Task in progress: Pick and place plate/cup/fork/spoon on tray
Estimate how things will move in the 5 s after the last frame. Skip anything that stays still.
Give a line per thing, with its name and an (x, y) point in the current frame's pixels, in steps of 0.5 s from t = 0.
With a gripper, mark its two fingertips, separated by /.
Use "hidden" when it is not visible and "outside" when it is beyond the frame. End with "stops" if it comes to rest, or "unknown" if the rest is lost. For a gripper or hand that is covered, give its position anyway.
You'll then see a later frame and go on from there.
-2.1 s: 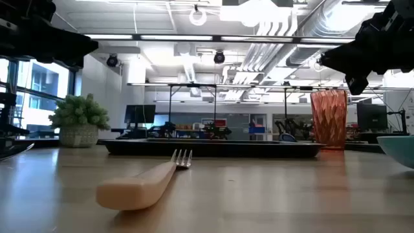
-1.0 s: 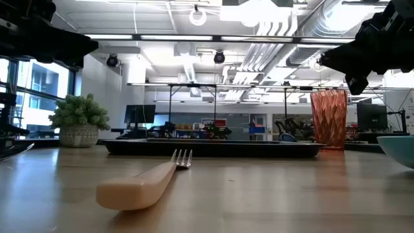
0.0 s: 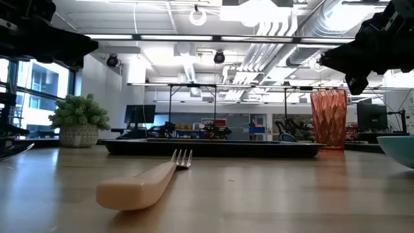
robot's left gripper: (97, 45)/(90, 41) (97, 45)/(90, 41) (97, 42)/(91, 39) (99, 30)/(93, 25) (101, 13)/(97, 5) (101, 9)/(97, 1) (101, 9)/(97, 1) (101, 10)/(97, 1) (102, 13)/(99, 4) (103, 15)/(100, 6) (106, 30)/(104, 22)
robot's right gripper: (326, 55)/(323, 62) (326, 55)/(323, 62) (326, 55)/(323, 62) (325, 55)/(323, 62) (321, 49)/(319, 56) (325, 24)/(325, 31) outside/(342, 6) outside/(335, 6) (332, 29)/(344, 34) (323, 59)/(335, 62) (313, 83)/(324, 84)

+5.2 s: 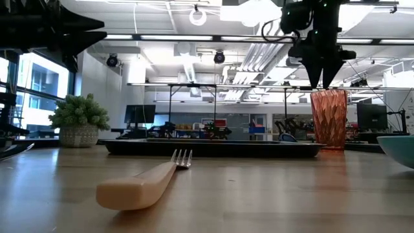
orange textured plastic cup: (329, 120) (329, 120) (331, 119) (331, 115) (315, 94) (300, 64) (280, 57) (270, 77) (268, 97) (269, 110) (268, 115)
robot's left gripper: (107, 34)/(105, 26) (107, 36)/(105, 28) (107, 37)/(106, 29) (107, 37)/(106, 30) (108, 47)/(106, 41) (108, 54)/(106, 47) (108, 62)/(108, 55) stops
robot's right gripper: (312, 91)/(323, 91) (314, 102)/(321, 101) (317, 101)/(317, 101) (317, 99)/(317, 99) (301, 70)/(301, 70) (292, 40)/(292, 40) (276, 33)/(276, 33) (266, 59)/(266, 59) (263, 77)/(263, 77) (262, 89)/(262, 89) (258, 99)/(258, 99)

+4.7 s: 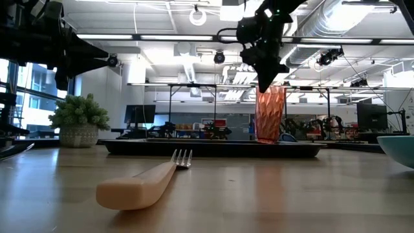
robot's left gripper: (108, 62)/(108, 56) (108, 62)/(108, 56) (108, 62)/(108, 56) (108, 62)/(108, 56) (108, 62)/(108, 56) (108, 62)/(108, 55) (105, 25)/(103, 16) outside (98, 4)/outside (68, 45)/(75, 38) (31, 51)/(40, 46)
robot's right gripper: (260, 93)/(260, 93) (257, 100)/(257, 100) (256, 100)/(257, 100) (254, 100)/(257, 100) (247, 85)/(251, 86) (239, 59)/(244, 61) (232, 50)/(237, 53) (227, 48)/(232, 52) stops

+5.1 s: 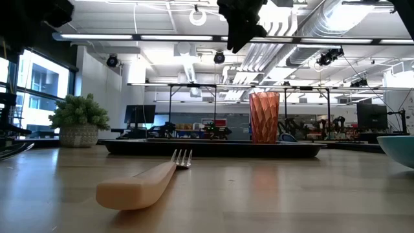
spoon with wooden handle: (9, 153) (9, 153) (9, 153) (9, 153) (9, 153) (9, 153) (9, 153) (8, 152) (22, 126) (44, 85) (99, 82)
robot's left gripper: (15, 51)/(25, 47) outside outside outside outside outside outside outside outside (61, 88)/(66, 87) (112, 83)/(116, 82)

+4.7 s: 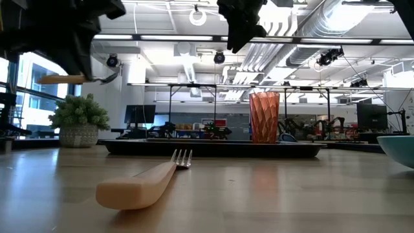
spoon with wooden handle: (76, 79) (115, 84) (141, 90) (147, 105) (148, 126) (145, 136) (144, 140) stops
robot's left gripper: (86, 82)/(91, 80) (121, 89)/(124, 88) (139, 91)/(142, 90) (147, 109)/(150, 108) (145, 131)/(148, 130) (140, 143)/(144, 143) (138, 147)/(143, 146) (137, 147)/(146, 146) (137, 147)/(146, 146) (137, 143)/(146, 142) (144, 120)/(152, 117)

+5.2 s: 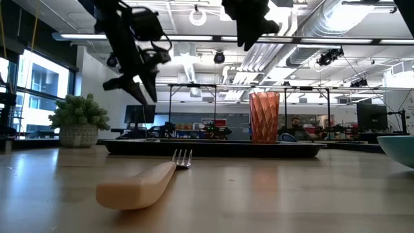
robot's left gripper: (147, 105)/(155, 101) (150, 86)/(156, 81) (151, 85)/(156, 80) (152, 84)/(157, 78) (153, 81)/(158, 75) (153, 73)/(157, 66) (152, 70)/(156, 62) (152, 70)/(156, 61) (150, 67)/(153, 58) stops
robot's right gripper: (240, 47)/(245, 51) (256, 28)/(262, 34) outside/(287, 1) outside outside outside outside outside outside outside outside

